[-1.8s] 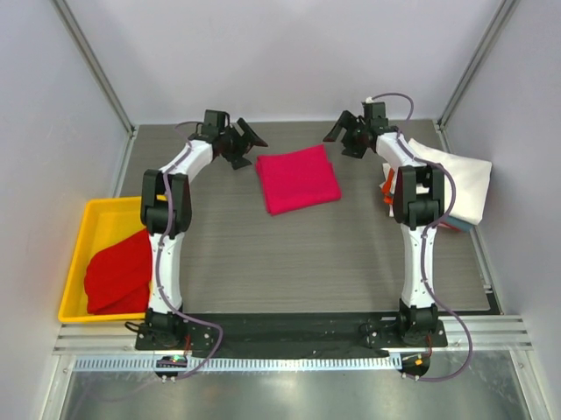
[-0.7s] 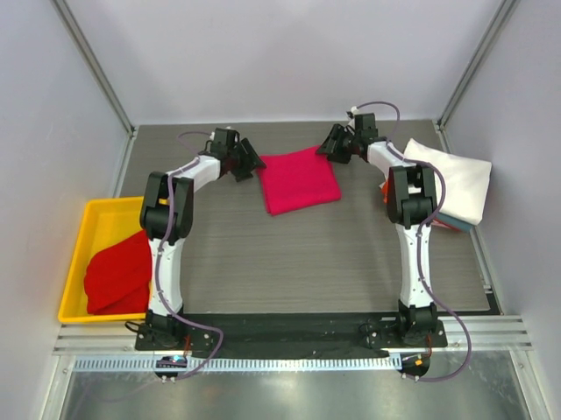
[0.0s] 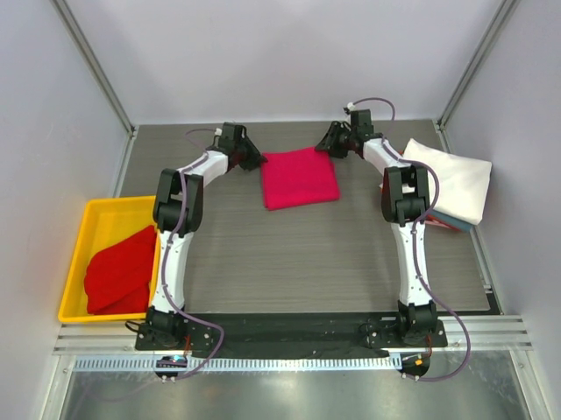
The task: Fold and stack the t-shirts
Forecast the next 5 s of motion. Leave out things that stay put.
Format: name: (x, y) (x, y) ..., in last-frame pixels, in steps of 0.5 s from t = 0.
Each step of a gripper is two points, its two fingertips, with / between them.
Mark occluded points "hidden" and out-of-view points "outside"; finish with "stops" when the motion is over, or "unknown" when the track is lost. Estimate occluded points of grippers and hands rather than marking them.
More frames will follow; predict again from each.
folded pink t-shirt: (300, 178) (295, 183) (293, 185) (293, 186) (294, 182) (306, 159) (364, 149) (424, 162) (439, 169) (444, 175) (444, 177)
robot's left gripper: (264, 163)/(267, 161) (265, 162)/(265, 162) (265, 163)/(265, 163) (264, 163)/(264, 163) (263, 165)/(263, 165) (270, 141)/(270, 141) (323, 120)/(323, 120) (395, 125)/(395, 125) (418, 133)/(418, 133) (418, 140)/(418, 140) (421, 139)/(421, 139)
robot's right gripper: (315, 151)/(322, 154) (319, 161)/(320, 161) (318, 163)/(332, 169) (317, 163)/(326, 168) (321, 170)/(321, 170) (338, 146)/(339, 146) (409, 132)/(409, 132) (485, 149)/(485, 149) (507, 164)/(507, 164) (508, 169)/(508, 169) (505, 174)/(505, 175)

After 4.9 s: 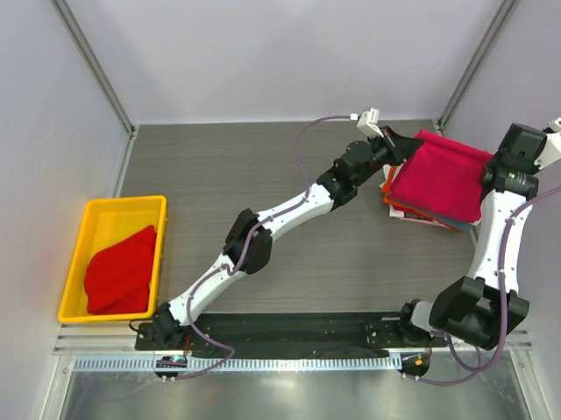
robot's left gripper: (420, 139)/(420, 139) (404, 137)/(419, 132) (347, 129)/(367, 119) (327, 115)/(353, 107) (291, 141)/(315, 132) (293, 139)/(315, 129) (294, 139)/(315, 129) (295, 139)/(316, 129) (297, 140)/(317, 130) (327, 148)/(343, 138) (363, 191)/(375, 181)
robot's right gripper: (506, 174)/(506, 174) (502, 172)/(503, 172) (481, 154)/(500, 175) (461, 124)/(478, 138) (419, 144)/(435, 150) (414, 153)/(425, 157) (421, 155)/(422, 155) (412, 151)/(412, 151) (403, 149)/(418, 152) (417, 134)/(433, 138) (417, 144)/(433, 149)

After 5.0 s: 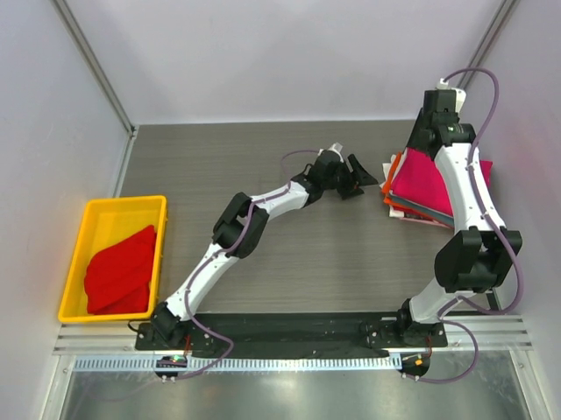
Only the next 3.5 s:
robot's left gripper: (364, 191)/(376, 181) (370, 190)/(378, 181) (383, 194)/(388, 189) (389, 191)/(389, 191) (384, 196)/(384, 196) (389, 212)/(389, 212) (374, 217)/(384, 208) (320, 190)/(338, 178)
robot's right gripper: (418, 145)/(433, 149) (425, 148)/(440, 153) (439, 156)/(453, 162) (437, 160)/(450, 166) (447, 170)/(458, 177) (446, 170)/(456, 177) (430, 166)/(443, 174) (377, 177)/(394, 182)

